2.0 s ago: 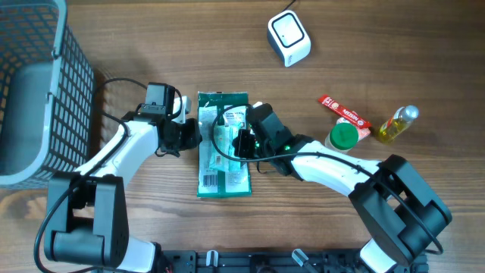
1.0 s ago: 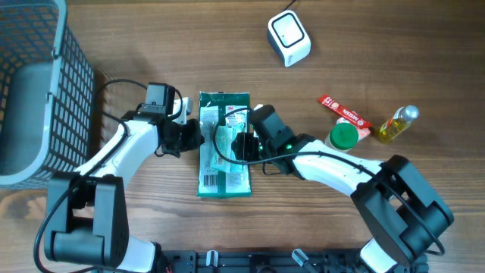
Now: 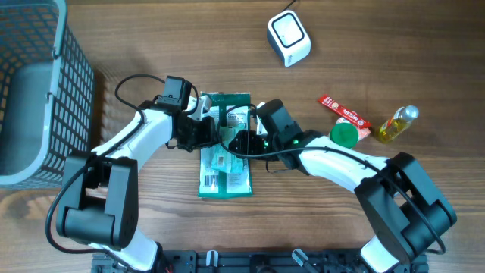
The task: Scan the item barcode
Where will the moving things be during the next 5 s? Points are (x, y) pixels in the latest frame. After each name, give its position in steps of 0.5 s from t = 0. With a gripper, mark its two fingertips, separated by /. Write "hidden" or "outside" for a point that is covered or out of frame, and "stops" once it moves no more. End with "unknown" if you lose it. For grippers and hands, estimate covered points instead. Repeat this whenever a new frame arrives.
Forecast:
large green 3M gloves package: (225, 145) (224, 146) (221, 144) (221, 144) (221, 144) (226, 137) (235, 121) (242, 60) (228, 73) (221, 92) (219, 119)
small mint wipes packet: (228, 150) (227, 150) (224, 149) (224, 149) (224, 149) (227, 142) (234, 127) (239, 77) (226, 86) (219, 101) (217, 121)
robot's left gripper: (218, 141)/(220, 141) (217, 141)/(219, 141) (216, 141)/(218, 141) (186, 113)/(191, 111) (133, 118)/(165, 104) stops
robot's right gripper: (230, 147)/(248, 148) (225, 148)/(239, 150) (230, 150)/(231, 150) (230, 150)/(231, 151) (230, 150)/(231, 151) (230, 150)/(231, 151) (238, 126)/(240, 126) (274, 53)/(276, 50) (292, 15)/(293, 12) (223, 99)/(225, 98) (218, 110)/(237, 103)

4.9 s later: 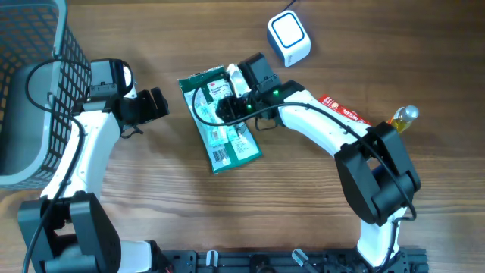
small mint wipes packet: (217, 121) (217, 121) (216, 121) (217, 117) (224, 99) hidden (303, 3) (297, 12) (293, 17) hidden (310, 146)
robot's right gripper: (218, 113)/(237, 104) (222, 112)/(229, 108) (221, 118)/(228, 115) (224, 117)/(225, 117) (232, 103)/(233, 103) (271, 17)/(271, 16) (299, 2)/(300, 1) (286, 19)/(287, 19) (301, 7)/(301, 6) (301, 124)/(302, 124) (284, 127)/(298, 126)

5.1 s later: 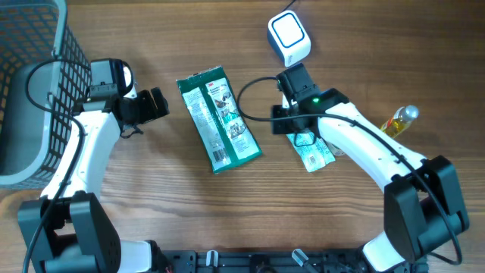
large green 3M gloves package: (219, 119) (219, 119) (219, 119) (219, 119) (219, 119) (218, 121) (219, 122) (219, 122) (219, 123) (219, 124) (231, 128)
robot's left gripper: (133, 118)/(165, 104) (133, 117)/(165, 104) (162, 116)/(190, 103) (209, 124)/(210, 124) (203, 128)/(206, 127) (203, 127)/(205, 126) (204, 132)/(206, 131) (204, 132)/(206, 131) (202, 128)/(204, 127) (203, 129)/(203, 129) (214, 133)/(214, 133)
robot's right gripper: (271, 123)/(284, 123) (242, 128)/(255, 128) (246, 131)/(259, 131) (253, 124)/(273, 126) (242, 147)/(260, 150) (233, 158)/(252, 160) (239, 139)/(256, 139) (234, 130)/(250, 127) (245, 120)/(258, 121) (249, 123)/(267, 126) (244, 138)/(263, 140)

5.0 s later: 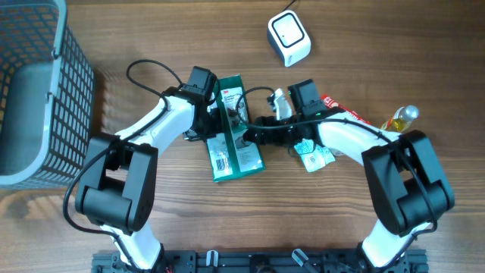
large green 3M gloves package: (231, 128) (229, 133) (229, 133) (223, 136) (216, 137) (216, 137) (214, 137) (216, 138) (220, 137) (235, 73) (261, 17)
robot's left gripper: (214, 133)/(214, 133) (213, 133)/(215, 133) (213, 133)/(215, 133) (207, 137)/(207, 137) (198, 140)/(198, 140) (198, 140)/(198, 140) (197, 140)/(197, 140) (166, 108)/(174, 104) (133, 116)/(165, 98) stops
robot's right gripper: (244, 138)/(263, 140) (227, 159)/(246, 158) (235, 142)/(255, 148) (232, 138)/(251, 146) (232, 138)/(251, 146) (215, 147)/(235, 152) (214, 150)/(219, 152) (217, 152)/(218, 152) (217, 152)/(217, 152) (238, 82)/(238, 81) (274, 26)/(275, 25)

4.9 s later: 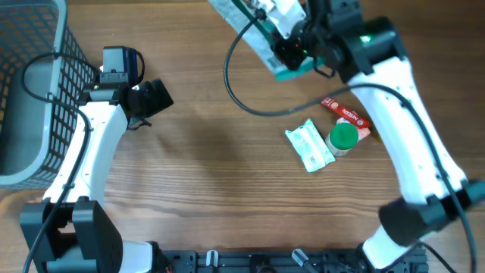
large green 3M gloves package: (261, 17) hidden hidden hidden (265, 52) (263, 118) (263, 135) stops
robot's right gripper: (273, 34)/(273, 34) outside (273, 6)/(274, 6) (265, 27)/(266, 27) (271, 45)/(271, 44) (269, 129)/(293, 121) (262, 118)/(294, 110) (251, 91)/(283, 83) (255, 55)/(295, 43) (324, 84)/(376, 66) (395, 159)/(451, 144)

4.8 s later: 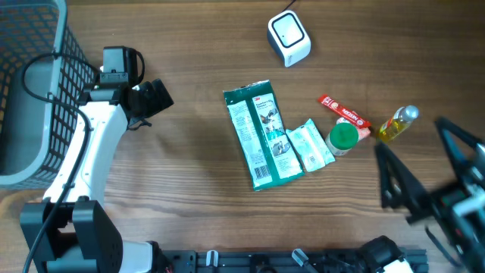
robot's left gripper: (132, 117)/(165, 98) (132, 117)/(165, 98) (133, 117)/(165, 98) (133, 117)/(165, 98) (133, 117)/(165, 98) (133, 117)/(165, 98) (133, 117)/(165, 98) (133, 117)/(165, 98) (133, 117)/(165, 98) (104, 101)/(141, 78) (81, 135)/(122, 114)
robot's right gripper: (379, 142)/(437, 120) (400, 147)/(451, 133) (344, 140)/(391, 128) (330, 147)/(370, 137) (336, 145)/(377, 136) stops

